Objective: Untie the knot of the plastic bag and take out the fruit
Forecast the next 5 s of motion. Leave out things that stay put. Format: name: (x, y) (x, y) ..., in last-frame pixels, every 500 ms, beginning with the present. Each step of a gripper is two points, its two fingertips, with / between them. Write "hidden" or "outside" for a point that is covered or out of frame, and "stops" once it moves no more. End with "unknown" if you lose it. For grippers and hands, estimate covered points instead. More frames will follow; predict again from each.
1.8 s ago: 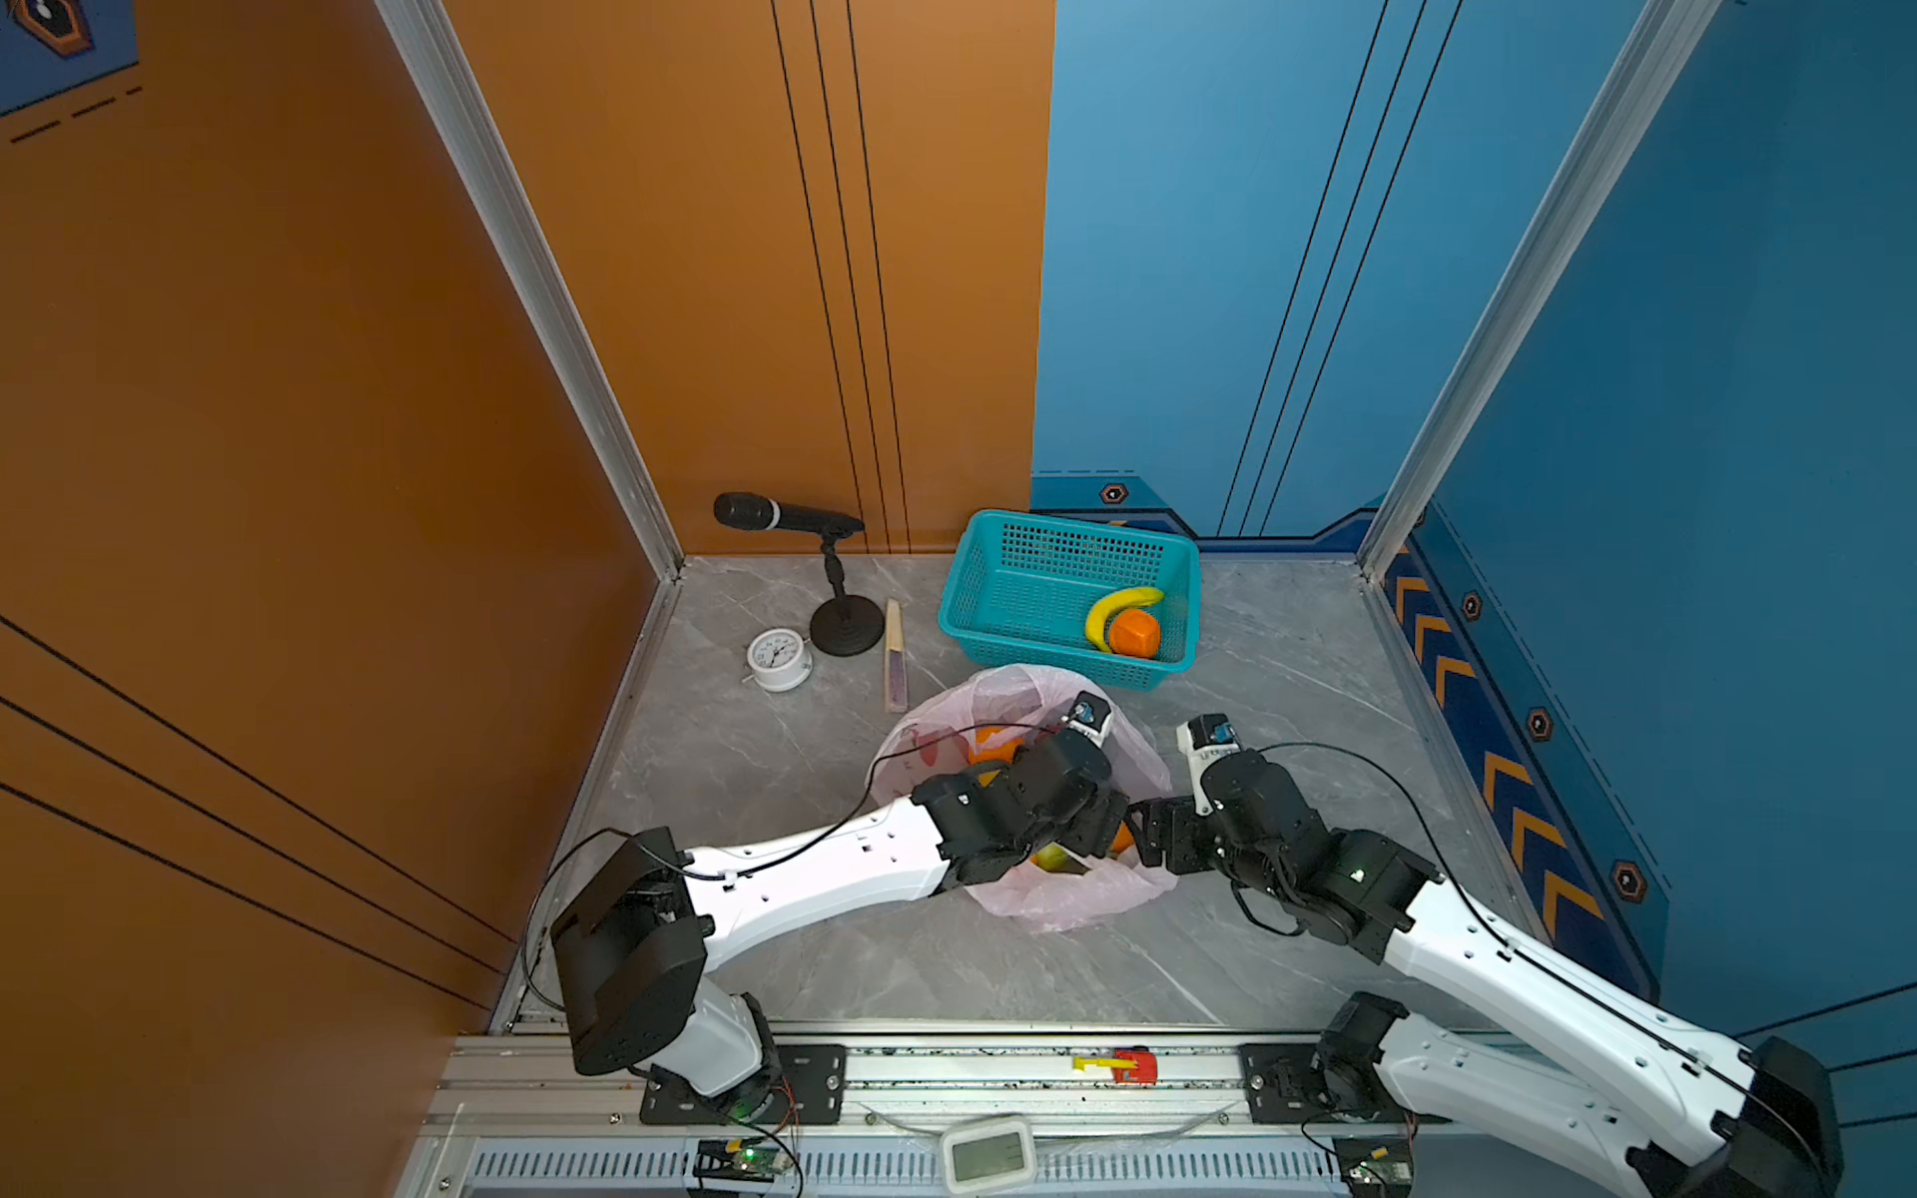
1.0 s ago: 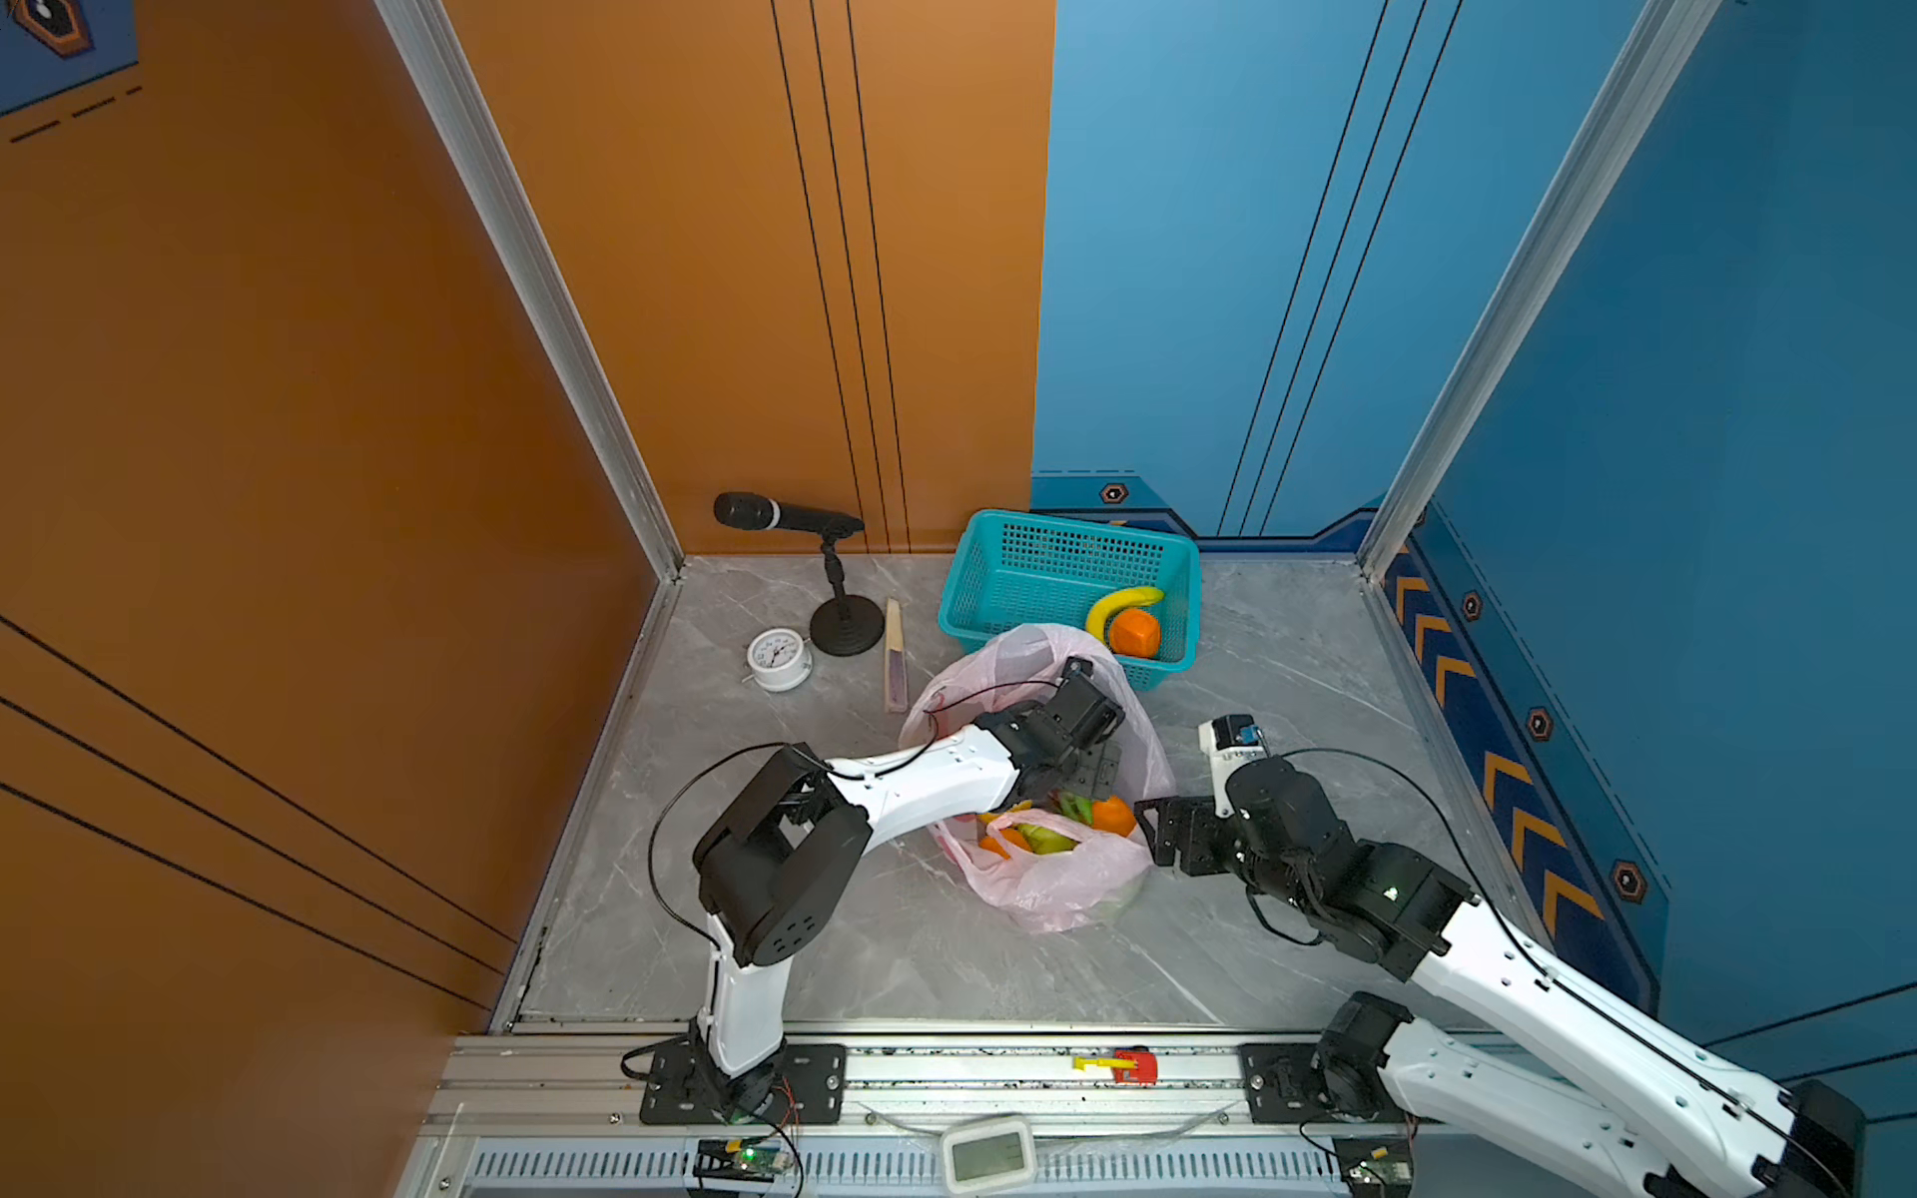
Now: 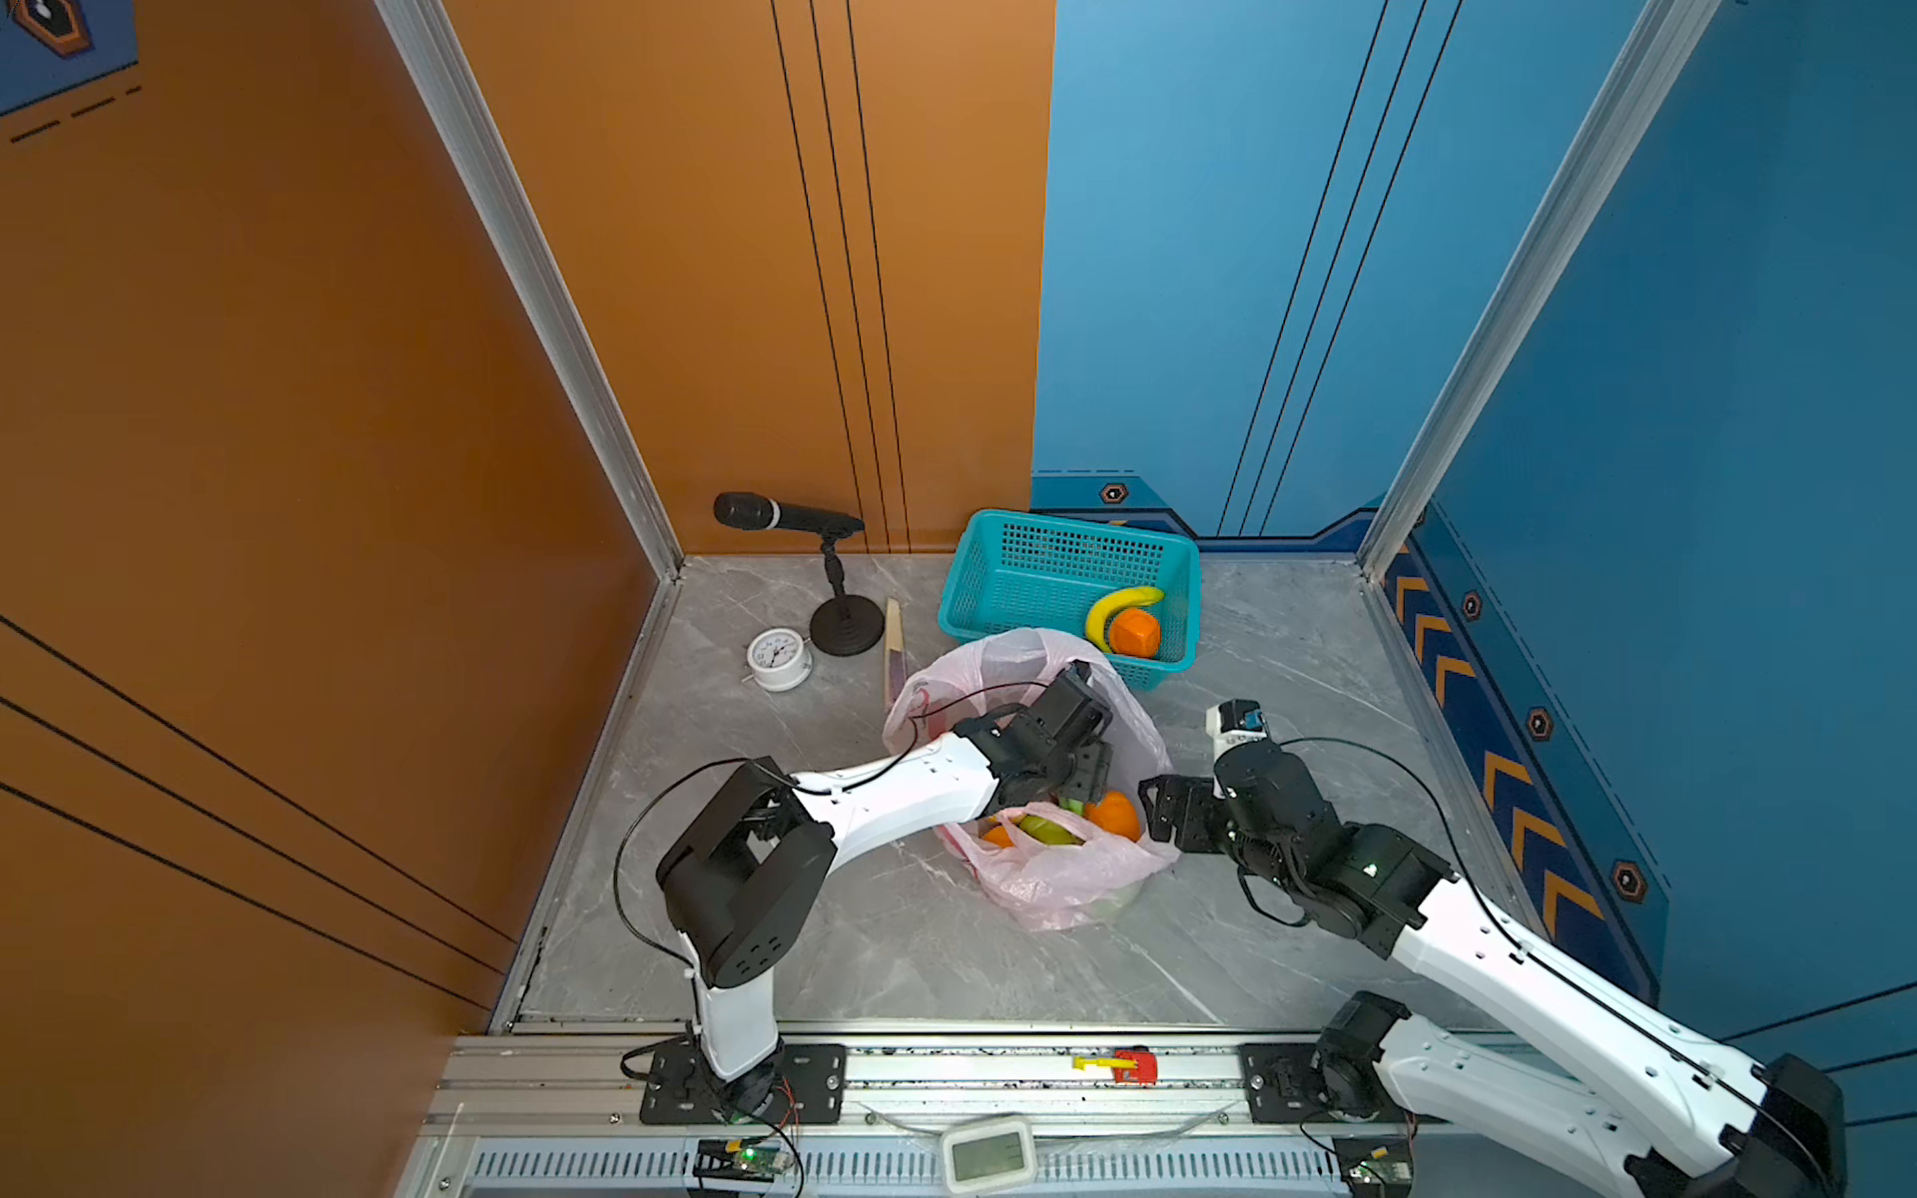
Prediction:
pink dragon fruit: hidden hidden (1110, 737) (1130, 708) (1151, 690) (1162, 676) (1169, 659) (1189, 594) (1158, 571) (1126, 548) (1118, 582)
robot's left gripper: (1049, 749)/(1103, 765) (1065, 748)/(1118, 775) (1076, 729)/(1128, 766) (1102, 685)/(1152, 735) (1133, 661)/(1180, 719) (1137, 657)/(1183, 719) (1107, 649)/(1171, 727) (1018, 615)/(1090, 683) (984, 629)/(1053, 679) (1002, 644)/(1068, 691) (1031, 644)/(1101, 689)
robot's right gripper: (1142, 788)/(1210, 792) (1147, 757)/(1214, 770) (1150, 738)/(1211, 754) (1162, 692)/(1199, 712) (1156, 683)/(1181, 700) (1154, 680)/(1171, 693) (1177, 647)/(1203, 664) (1186, 571)/(1224, 596) (1152, 525)/(1193, 552) (1126, 522)/(1163, 548) (1121, 563)/(1151, 591)

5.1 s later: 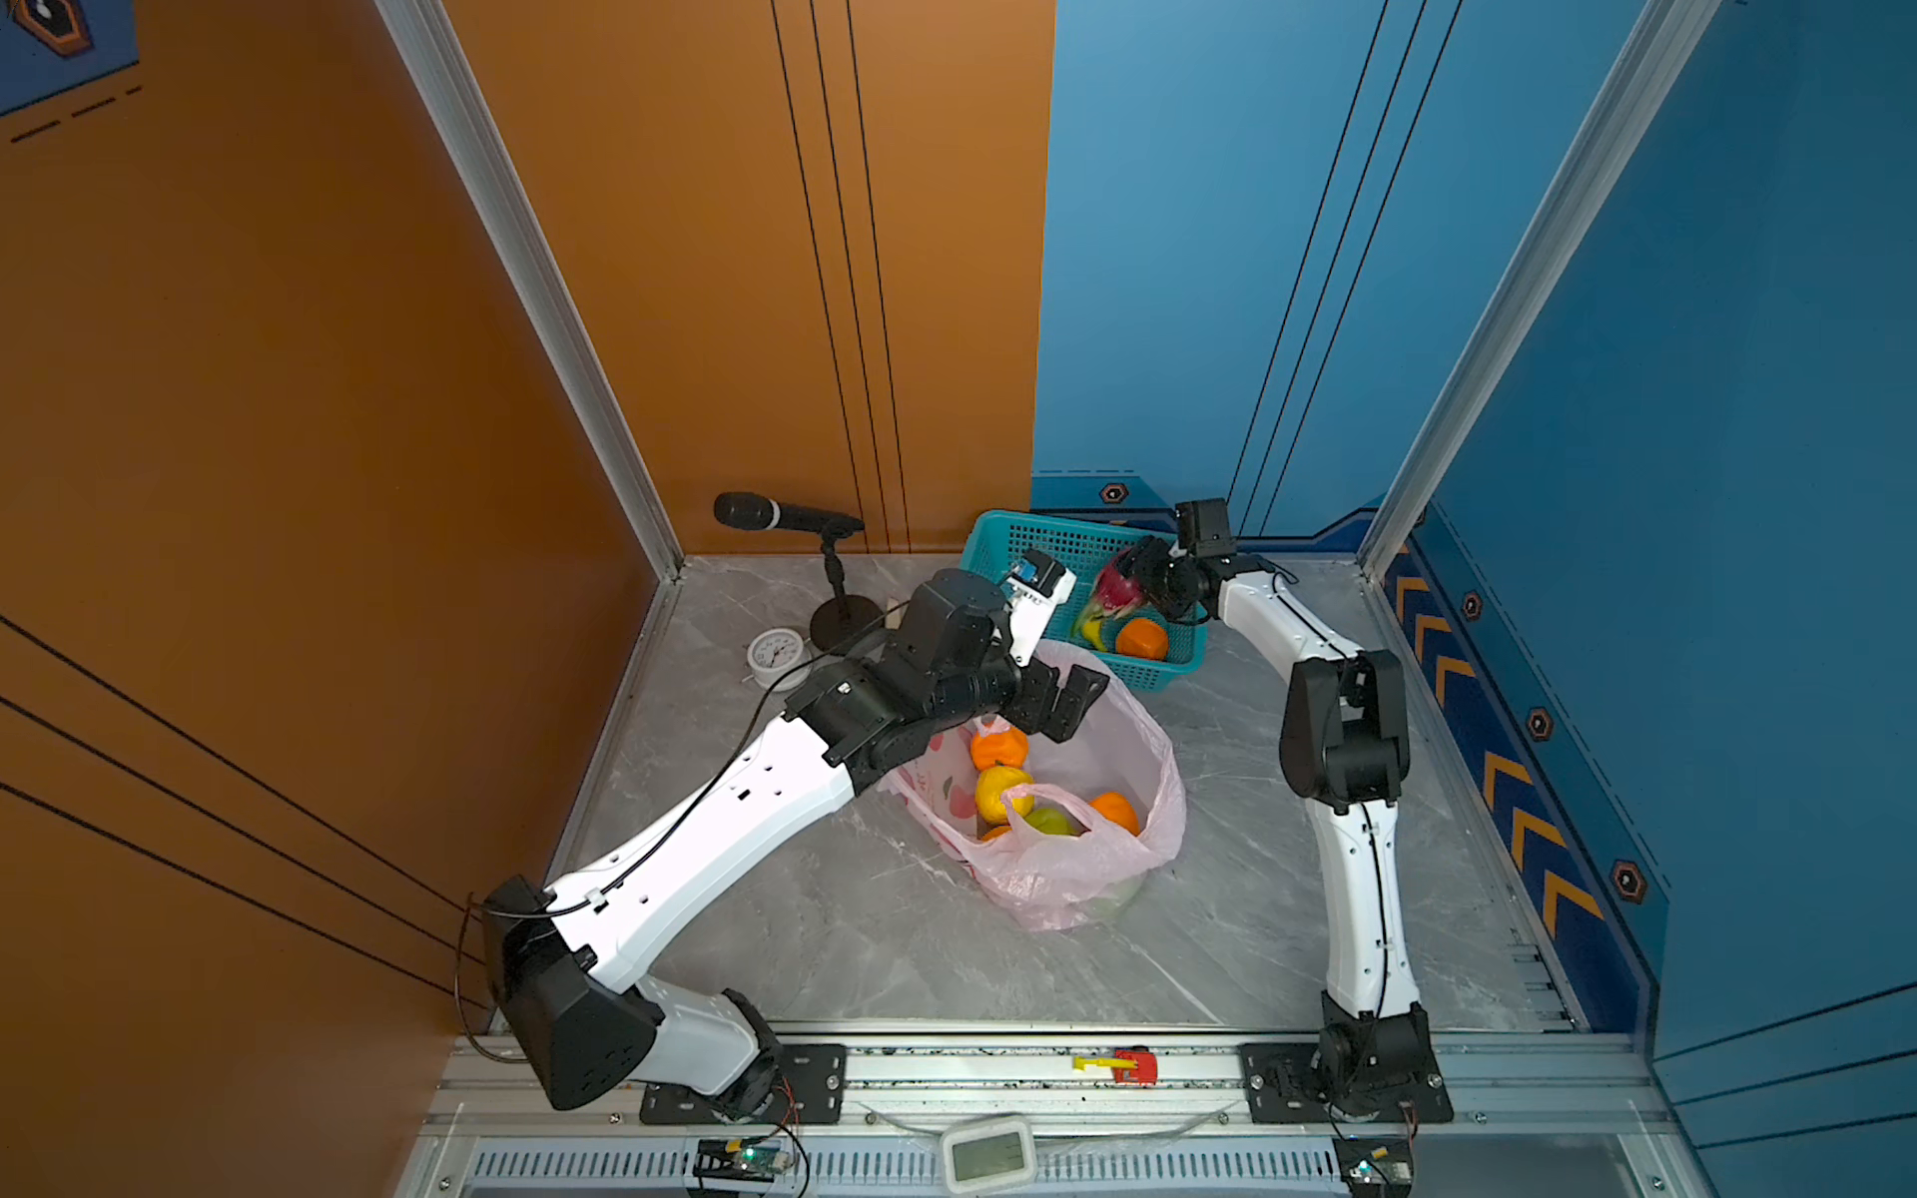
robot's left gripper: (1035, 640)/(1106, 684) (1049, 637)/(1122, 681) (1037, 650)/(1111, 697) (1048, 718)/(1112, 769) (1022, 786)/(1070, 824) (1004, 854)/(1045, 881) (1001, 821)/(1048, 847) (1016, 784)/(1057, 797) (998, 765)/(1046, 774) (978, 777)/(1036, 788) (987, 782)/(1034, 790)
robot's right gripper: (1120, 561)/(1149, 591) (1109, 557)/(1149, 598) (1140, 502)/(1184, 547) (1213, 538)/(1271, 576) (1199, 662)/(1262, 682) (1096, 800)/(1172, 794) (1087, 866)/(1161, 846) (1082, 868)/(1157, 846) (1080, 860)/(1156, 838) (1078, 840)/(1155, 820) (1078, 827)/(1157, 810)

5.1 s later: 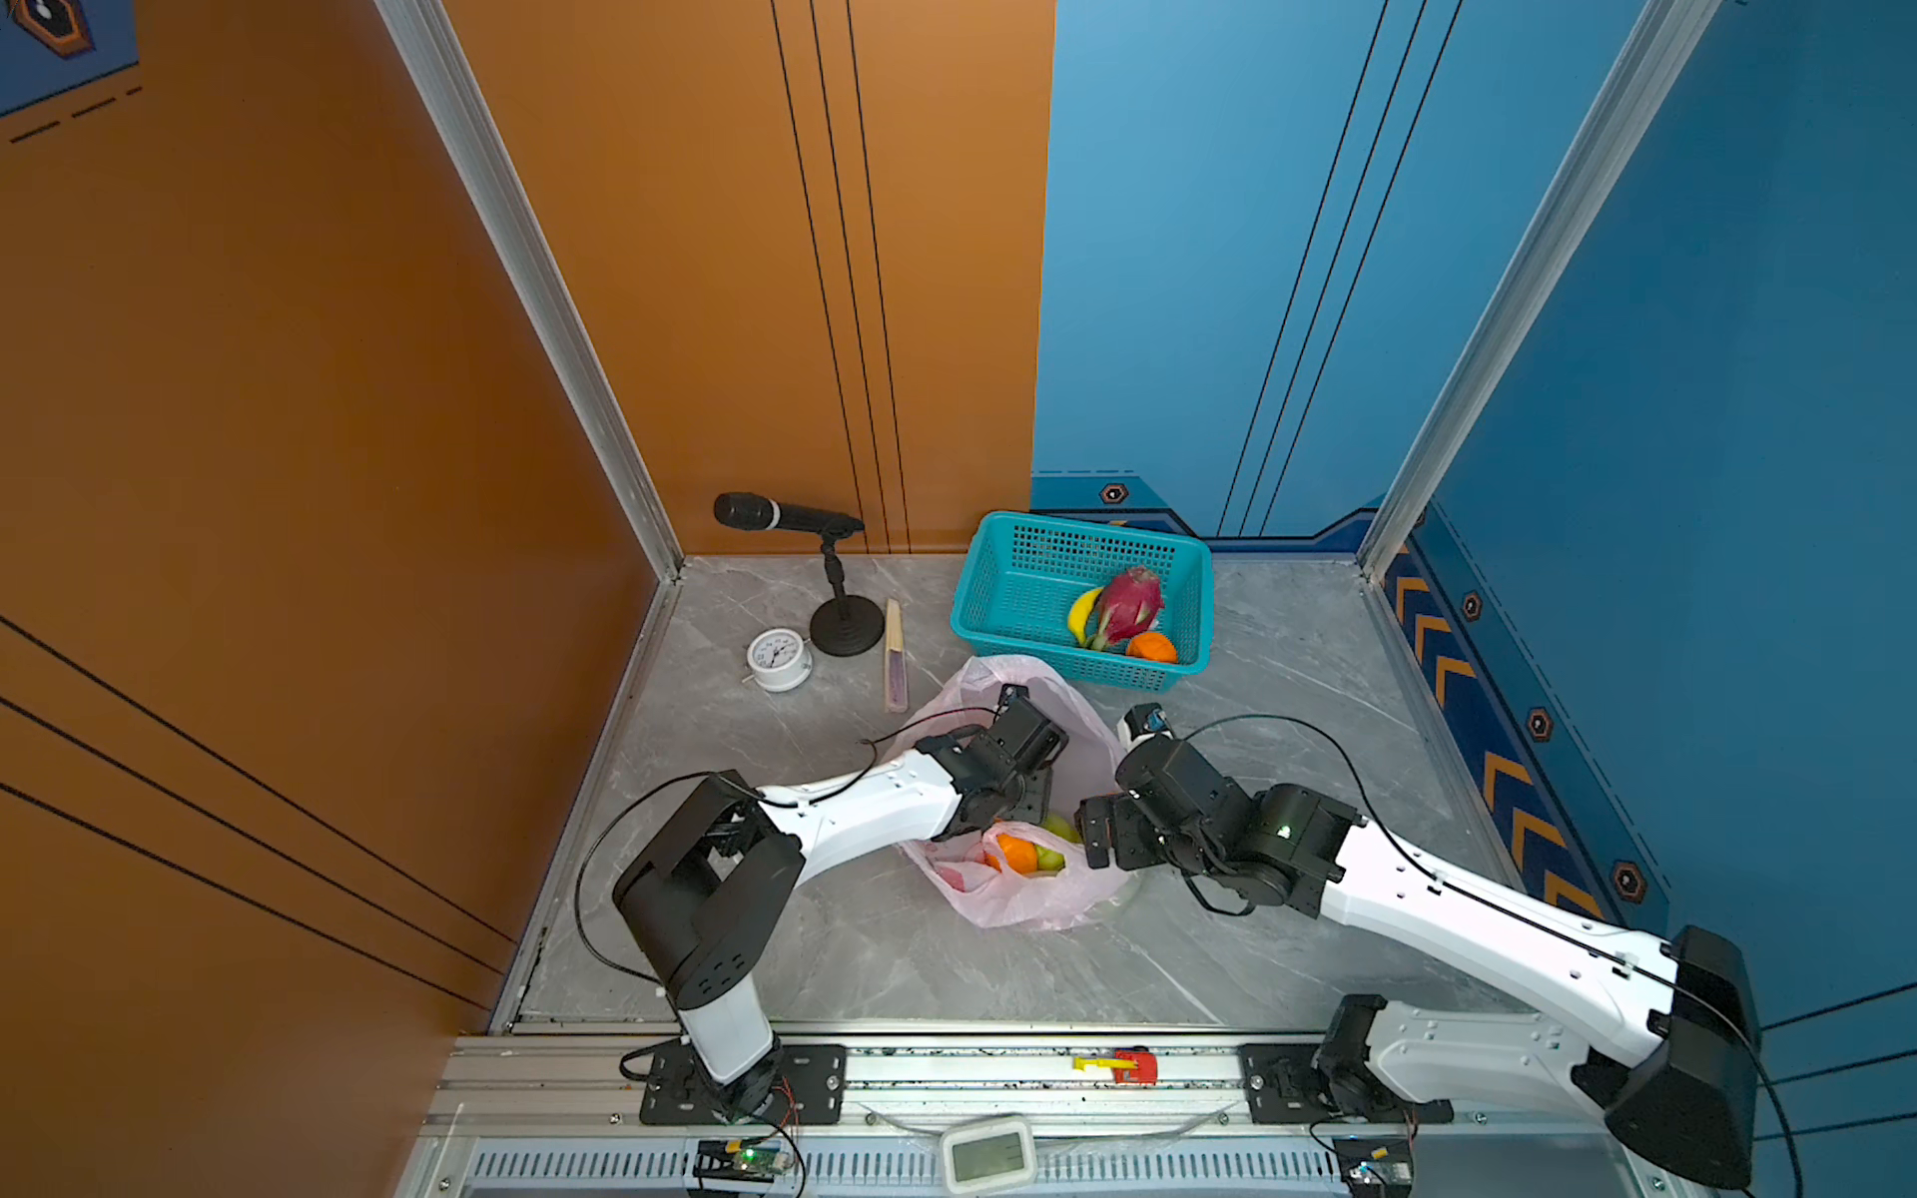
round yellow fruit: hidden hidden (1045, 767) (1073, 744) (1097, 745) (1102, 740) (1132, 668) (1126, 578) (1108, 545) (1084, 569) (1060, 584)
robot's left gripper: (991, 779)/(1038, 788) (998, 766)/(1046, 775) (1018, 751)/(1064, 766) (1057, 715)/(1097, 747) (1092, 714)/(1122, 769) (1098, 712)/(1128, 771) (1074, 687)/(1125, 763) (1066, 677)/(1125, 752) (1074, 654)/(1134, 721) (1098, 639)/(1158, 702) (1095, 648)/(1155, 710)
robot's right gripper: (1079, 820)/(1158, 805) (1089, 792)/(1170, 785) (1102, 759)/(1182, 761) (1125, 715)/(1195, 728) (1097, 718)/(1145, 731) (1084, 737)/(1119, 744) (1116, 660)/(1154, 669) (1108, 567)/(1150, 579) (1093, 531)/(1131, 544) (1069, 554)/(1103, 568) (1043, 566)/(1079, 575)

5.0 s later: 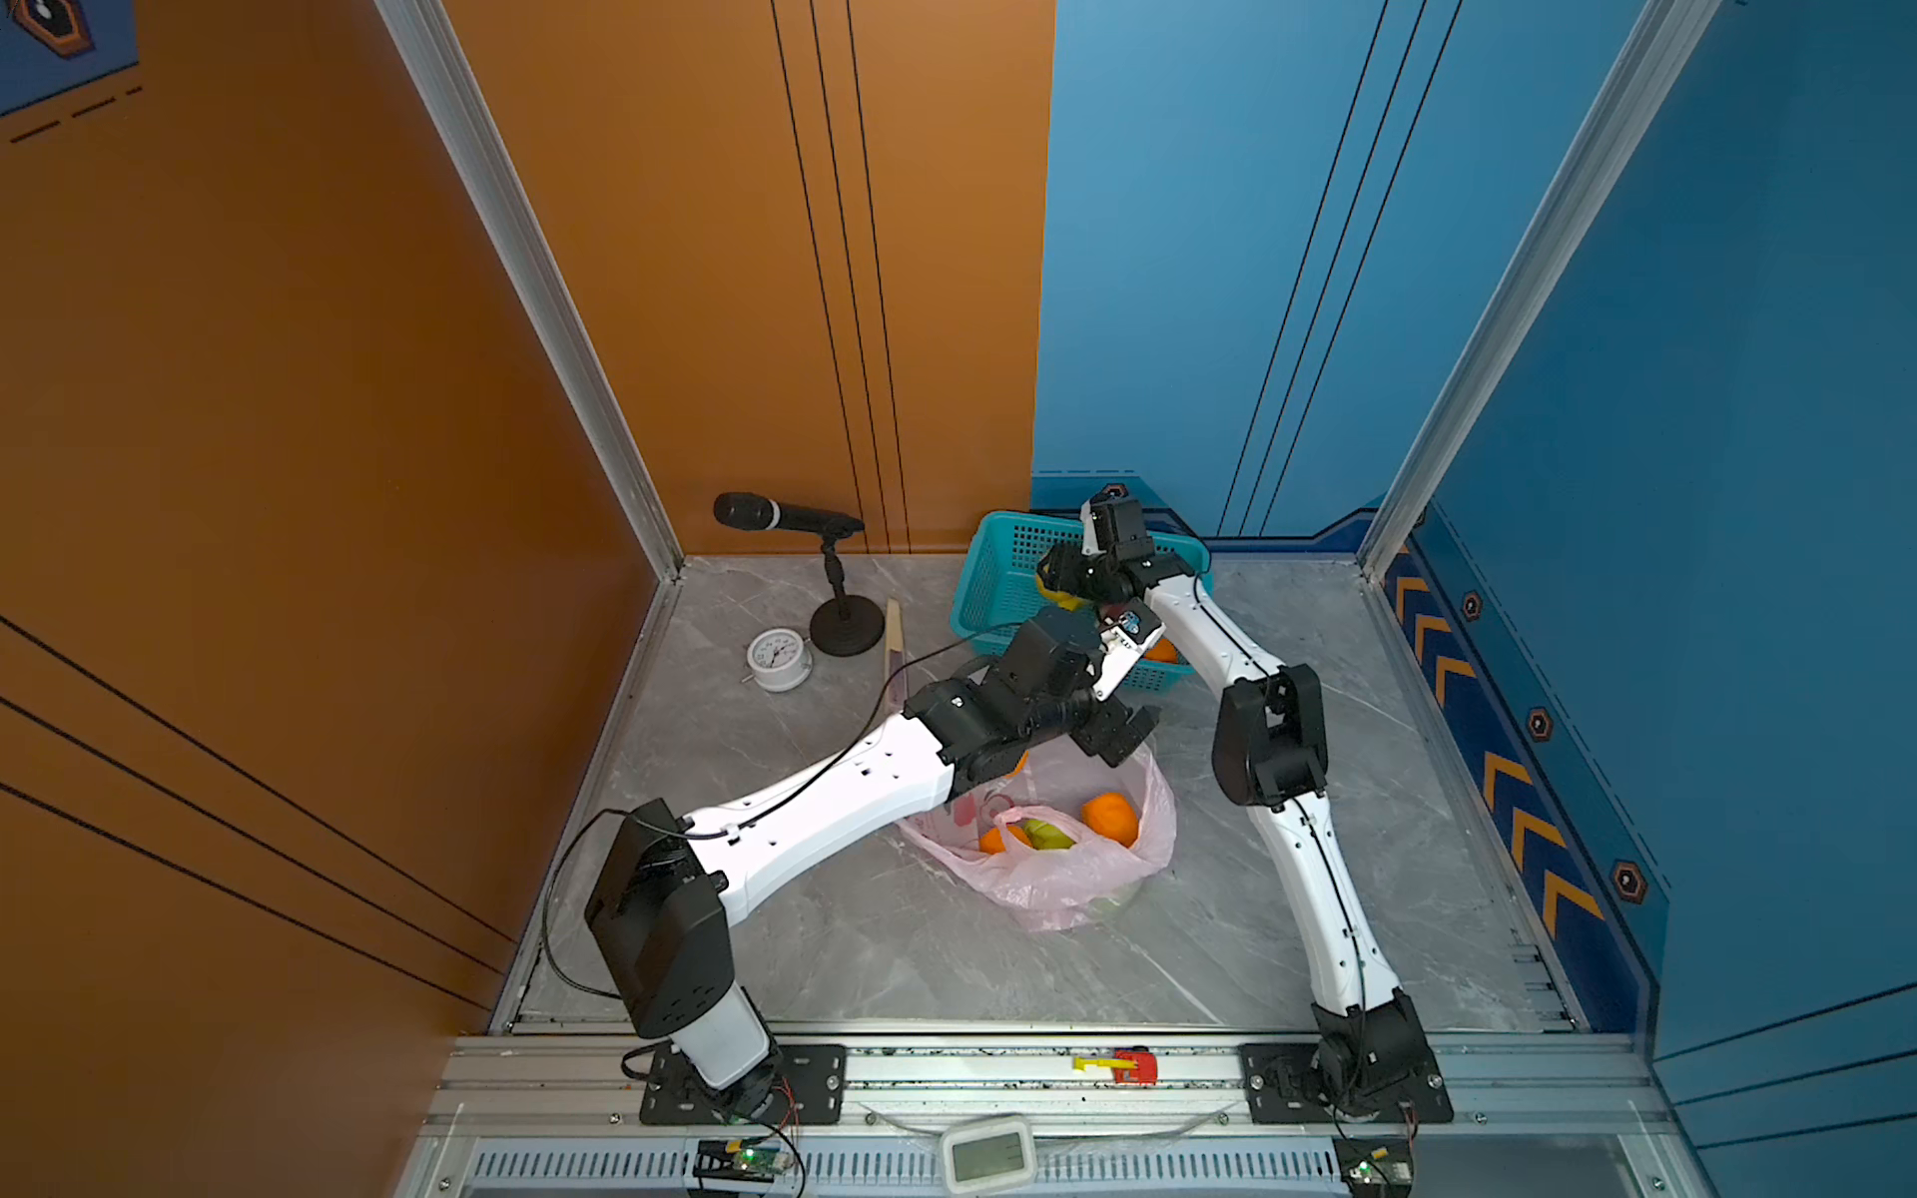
pink plastic bag: (1033, 794) (1033, 794) (1033, 794) (1033, 794) (1012, 821) (1006, 833) (1007, 831) (1010, 820) (1016, 795) stops
round yellow fruit: (1060, 584) (1047, 600) (1033, 617) stops
robot's left gripper: (1095, 648)/(1155, 710) (1066, 652)/(1132, 710) (1031, 679)/(1094, 717) (1007, 745)/(1048, 764) (987, 865)/(1016, 882) (981, 848)/(1034, 881) (987, 776)/(1030, 793) (1011, 763)/(1050, 775) (999, 734)/(1050, 751) (975, 729)/(1027, 749) (977, 737)/(1013, 749)
robot's right gripper: (1043, 566)/(1079, 575) (1037, 577)/(1086, 583) (1081, 539)/(1141, 547) (1117, 640)/(1185, 638) (1082, 803)/(1149, 784) (1098, 864)/(1161, 841) (1097, 881)/(1160, 855) (1088, 814)/(1157, 806) (1081, 812)/(1150, 805) stops

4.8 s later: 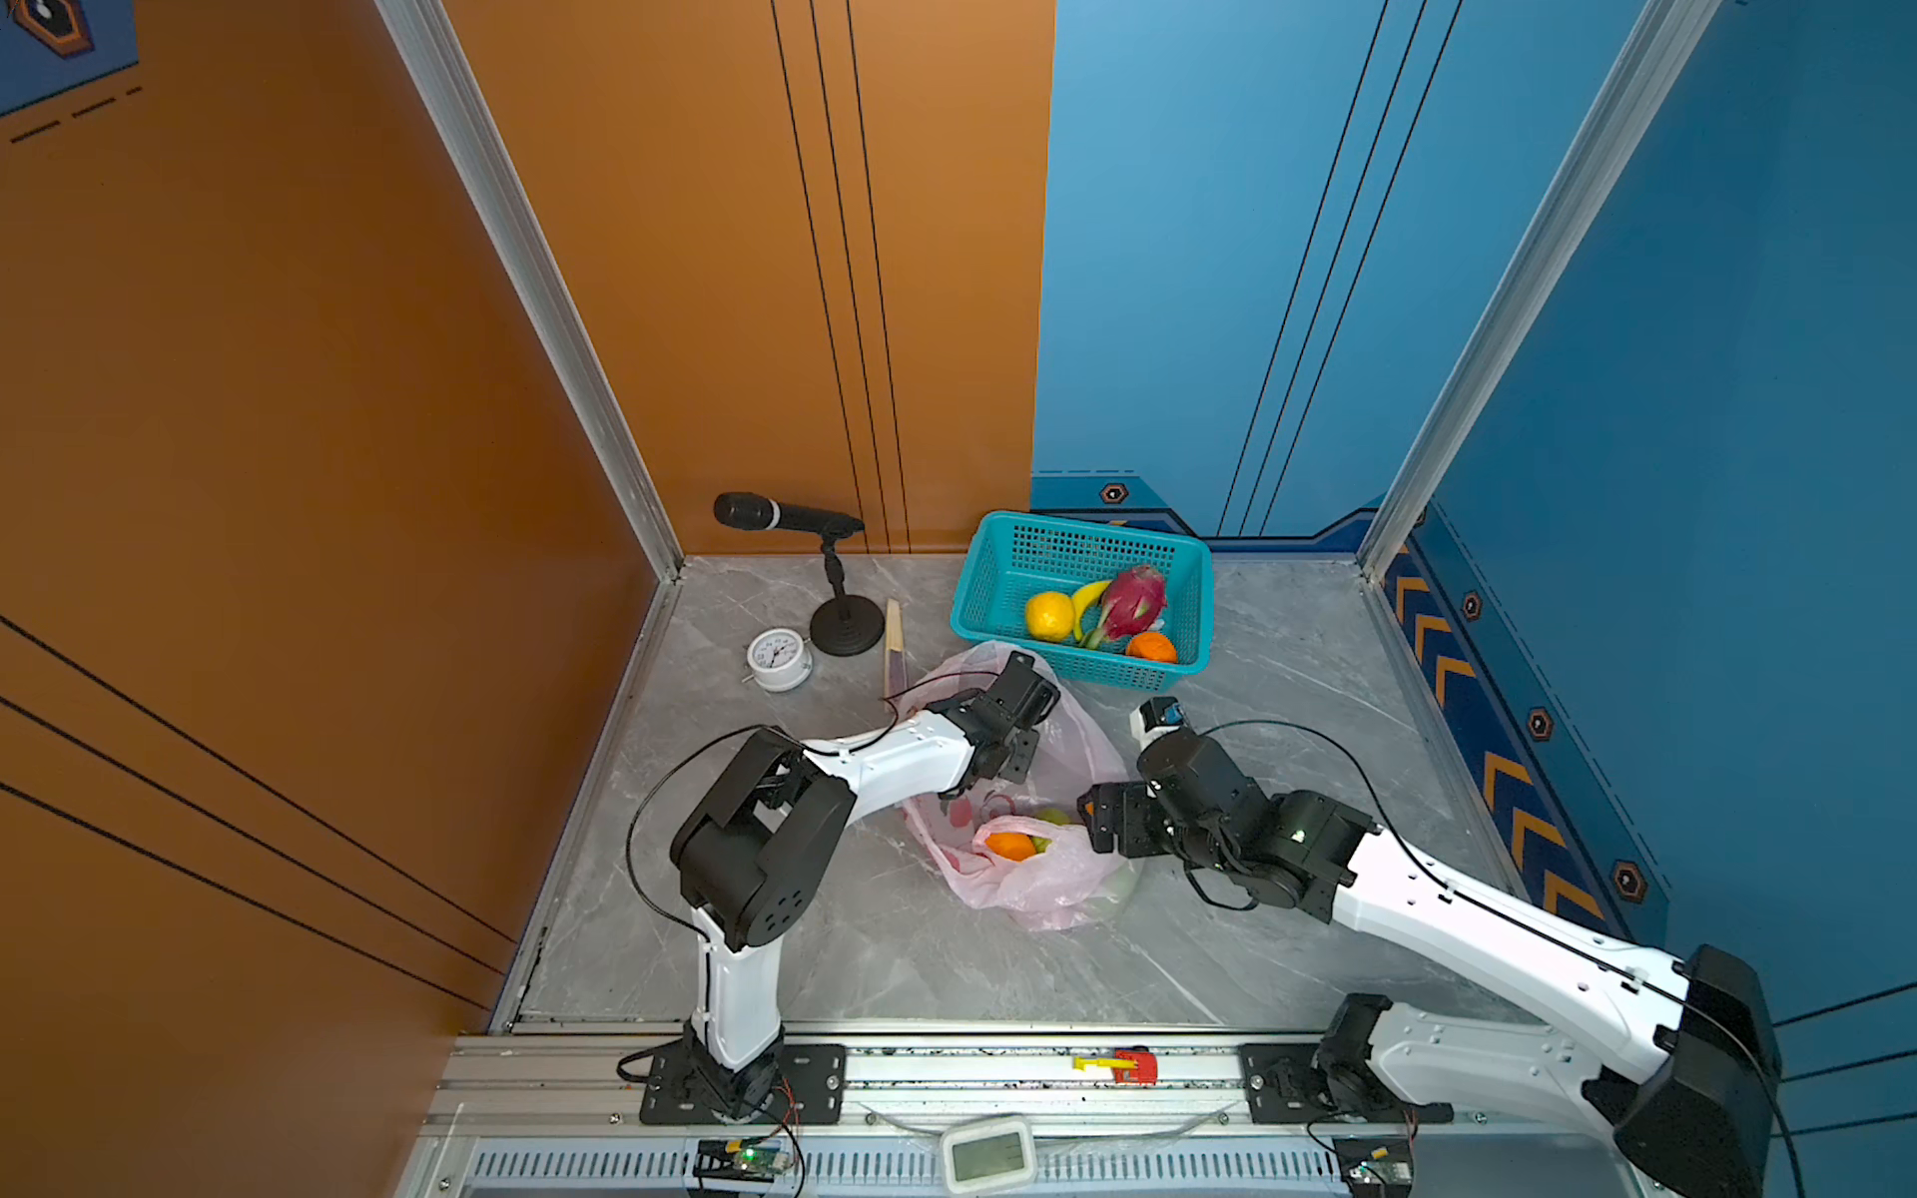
orange: hidden hidden (1015, 740) (1030, 713) (1060, 717) (1080, 717) (1101, 696) (1128, 623) (1131, 592) (1121, 613) (1113, 634)
robot's left gripper: (978, 734)/(1016, 748) (979, 730)/(1016, 742) (1000, 732)/(1036, 749) (1025, 701)/(1060, 724) (1065, 691)/(1093, 731) (1084, 702)/(1108, 748) (1070, 680)/(1114, 752) (1016, 664)/(1078, 732) (1008, 677)/(1075, 740) (1027, 660)/(1095, 719) (1039, 659)/(1108, 713)
robot's right gripper: (1081, 804)/(1150, 799) (1088, 786)/(1158, 788) (1097, 770)/(1167, 779) (1115, 708)/(1180, 723) (1080, 702)/(1130, 712) (1063, 711)/(1095, 720) (1081, 696)/(1105, 704) (1121, 600)/(1153, 611) (1117, 575)/(1153, 584) (1098, 591)/(1133, 597) (1095, 639)/(1129, 643)

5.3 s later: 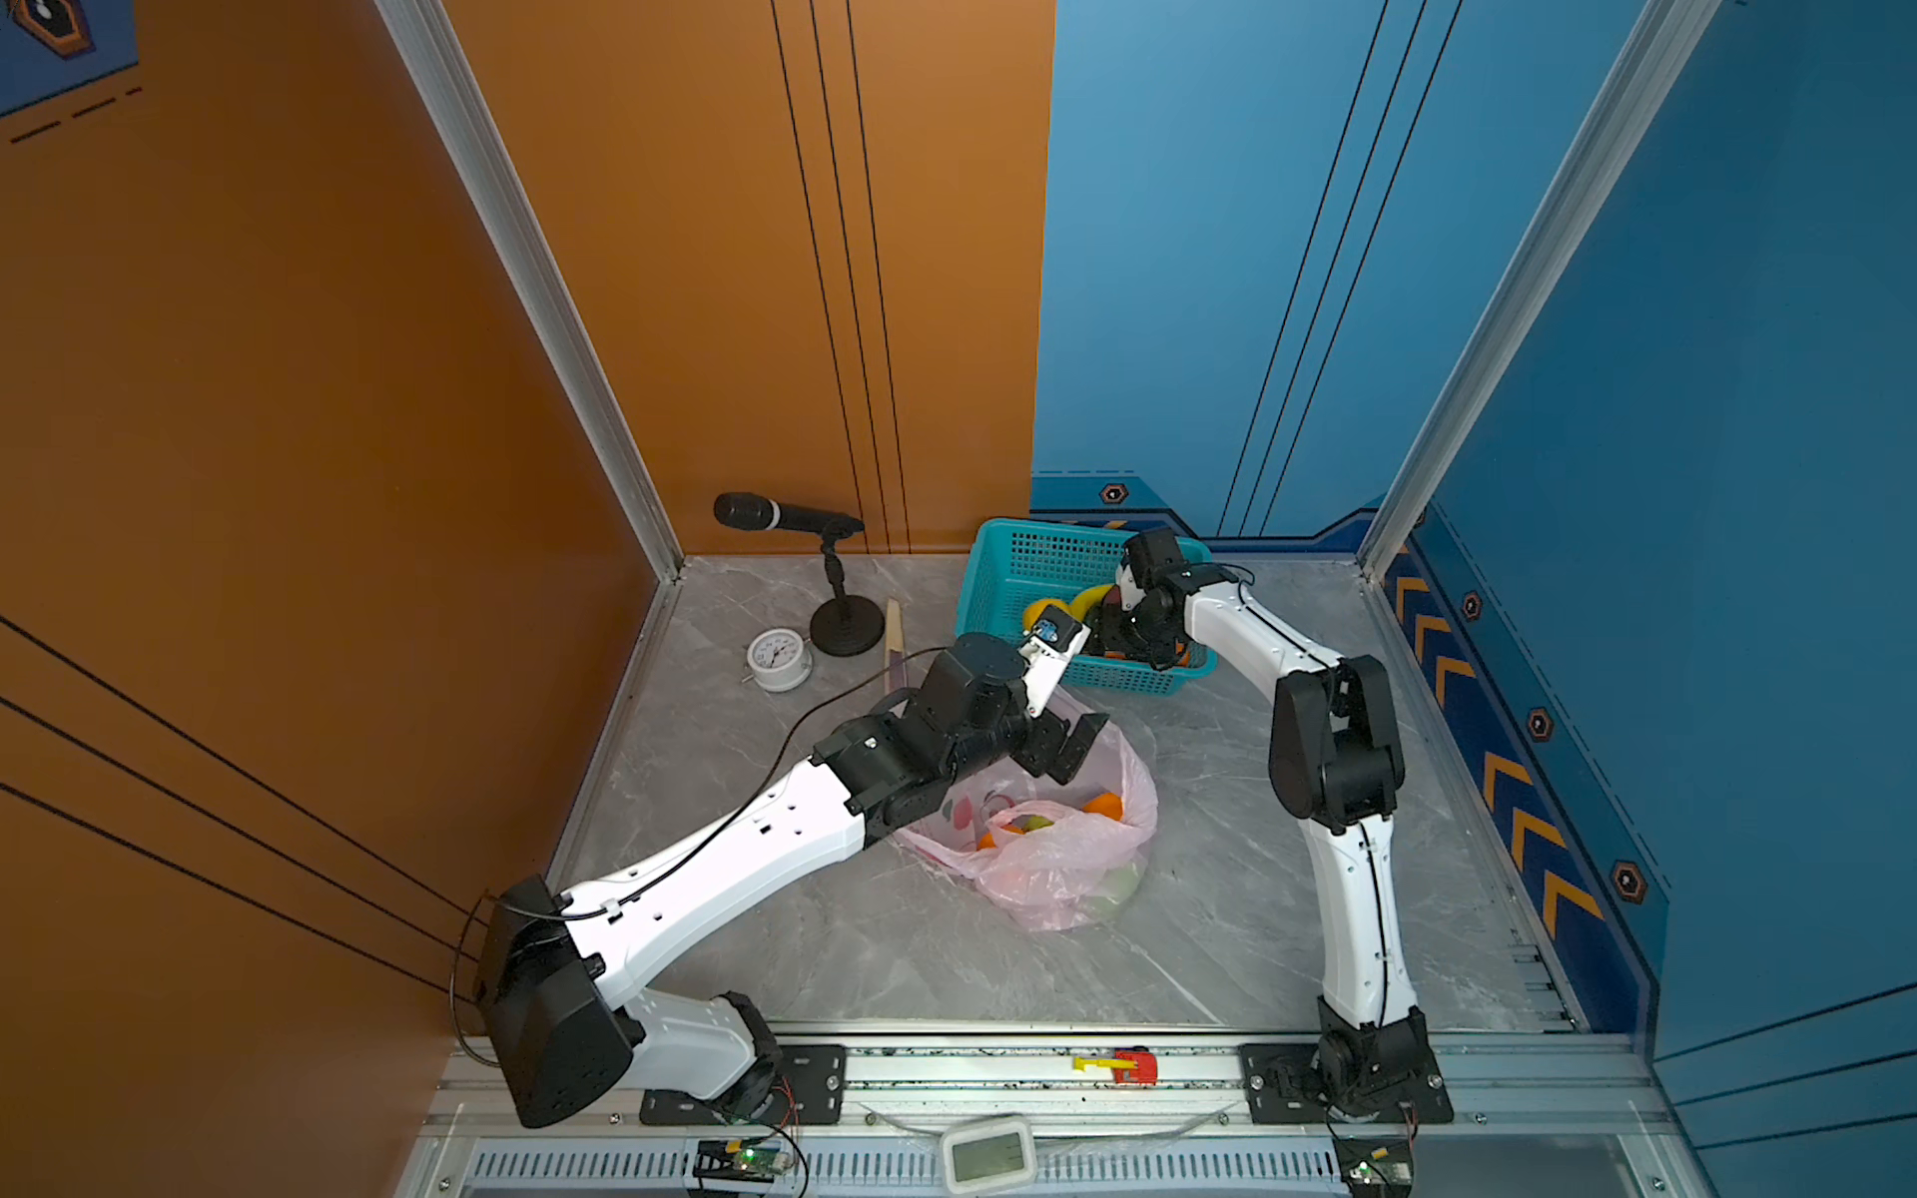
green fruit: (1033, 827) (1033, 827) (1033, 827) (1033, 827) hidden hidden hidden (1069, 854) stops
robot's left gripper: (1036, 666)/(1105, 719) (1027, 673)/(1098, 724) (1005, 727)/(1060, 756) (1006, 806)/(1046, 823) (1072, 868)/(1111, 895) (1079, 828)/(1123, 864) (1090, 797)/(1128, 829) (1066, 776)/(1096, 796) (1090, 781)/(1113, 794) (1091, 787)/(1139, 818) (1101, 793)/(1145, 826)
robot's right gripper: (1089, 644)/(1136, 649) (1096, 591)/(1154, 598) (1121, 606)/(1187, 613) (1109, 709)/(1184, 703) (1139, 818)/(1207, 807) (1170, 837)/(1214, 831) (1162, 827)/(1195, 824) (1156, 828)/(1185, 825) (1156, 819)/(1178, 818) stops

